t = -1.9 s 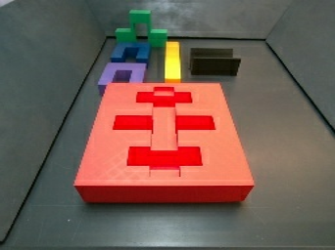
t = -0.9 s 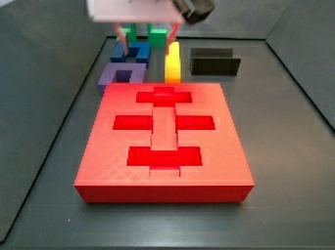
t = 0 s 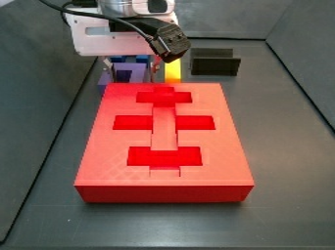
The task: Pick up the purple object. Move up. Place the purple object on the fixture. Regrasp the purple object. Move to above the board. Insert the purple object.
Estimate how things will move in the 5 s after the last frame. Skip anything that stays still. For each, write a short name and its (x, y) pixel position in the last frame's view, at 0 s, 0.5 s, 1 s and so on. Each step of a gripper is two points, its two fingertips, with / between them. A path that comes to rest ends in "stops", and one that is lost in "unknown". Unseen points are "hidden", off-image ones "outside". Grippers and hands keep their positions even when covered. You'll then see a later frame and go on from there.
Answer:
purple U-shaped block: (122, 78) (122, 78) (122, 78) (121, 78) (119, 78) (119, 78) (117, 79) (114, 72) (122, 54) (141, 41) (161, 32)
gripper: (151, 81)/(115, 82) (159, 82)/(124, 83) (153, 86)/(118, 86) (151, 89)/(116, 88) (141, 90)/(125, 89) (139, 90)/(123, 89) (140, 92)/(124, 91) (138, 82)/(122, 82) (145, 68)/(128, 68) (169, 47)/(150, 46) (190, 36)/(170, 35)

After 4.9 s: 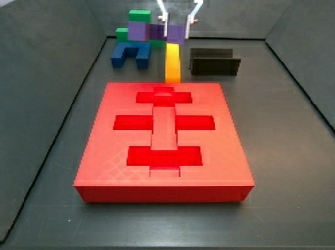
purple U-shaped block: (157, 33) (177, 30) (194, 27) (206, 24) (215, 28) (220, 35) (220, 40) (221, 45) (220, 49) stops
gripper: (185, 38)/(166, 37) (206, 29)/(186, 29) (225, 22)/(204, 23) (235, 19)/(215, 20) (243, 25)/(224, 26) (246, 36)/(229, 37) (249, 33)/(232, 35) (247, 40)/(231, 42) (243, 47)/(228, 48) (254, 45)/(219, 49) (260, 42)/(225, 44)

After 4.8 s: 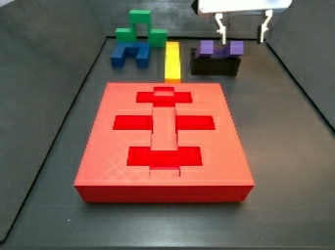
gripper: (259, 42)/(225, 45) (256, 42)/(222, 43) (257, 43)/(222, 42) (261, 44)/(225, 43) (260, 47)/(225, 46) (259, 46)/(224, 44) (254, 47)/(220, 45) (253, 49)/(220, 48) (252, 54)/(219, 52) (243, 53)/(229, 52) (245, 51)/(231, 50)

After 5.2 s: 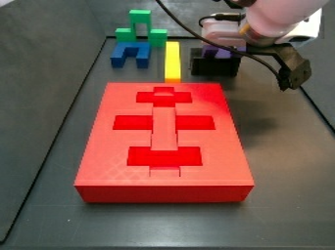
purple U-shaped block: (225, 50) (227, 50) (236, 11) hidden hidden hidden hidden (148, 2) (154, 39) (162, 86) (170, 133)
gripper: (246, 51)/(232, 51) (248, 53)/(233, 52) (259, 15)/(242, 15) outside outside outside outside outside (207, 37)/(170, 37) (207, 109)/(174, 110) (215, 123)/(184, 124)

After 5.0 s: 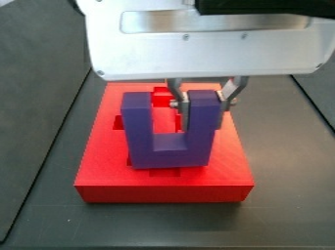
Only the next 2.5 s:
purple U-shaped block: (170, 133) (166, 132) (162, 131) (162, 131) (163, 136) (163, 146)
gripper: (215, 123)/(184, 124) (218, 124)/(187, 125) (211, 124)/(180, 125) (206, 124)/(175, 125) (207, 127)/(176, 129) (203, 140)/(175, 141)

